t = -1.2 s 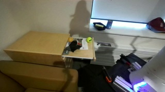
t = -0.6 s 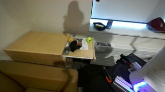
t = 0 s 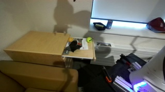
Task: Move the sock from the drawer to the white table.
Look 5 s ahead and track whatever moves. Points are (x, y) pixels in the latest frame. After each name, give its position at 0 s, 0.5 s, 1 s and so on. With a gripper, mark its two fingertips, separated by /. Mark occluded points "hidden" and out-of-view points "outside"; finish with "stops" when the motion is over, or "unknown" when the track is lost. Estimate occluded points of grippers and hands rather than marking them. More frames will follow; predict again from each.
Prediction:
gripper: (74, 1)/outside outside outside (57, 15)/(51, 17) (69, 18)/(65, 22) (69, 18)/(64, 22) (69, 18)/(65, 22) (76, 33)/(75, 33) (76, 43)/(74, 42) (76, 45)/(73, 44) (75, 51)/(73, 49)

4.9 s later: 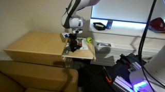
black sock: (73, 47) (75, 48) (80, 44) (85, 36) (92, 23) (99, 20) (103, 9) (101, 12) (99, 17) (100, 19) (100, 21)
gripper: (75, 50)/(73, 47) (76, 51)/(75, 49) (78, 47)/(78, 47) (87, 34)/(87, 34) (94, 21)/(94, 21) (97, 21)/(96, 21) (104, 6)/(104, 6) (102, 9)/(102, 9) (100, 14)/(100, 14) (103, 15)/(103, 15) (101, 18)/(101, 18)

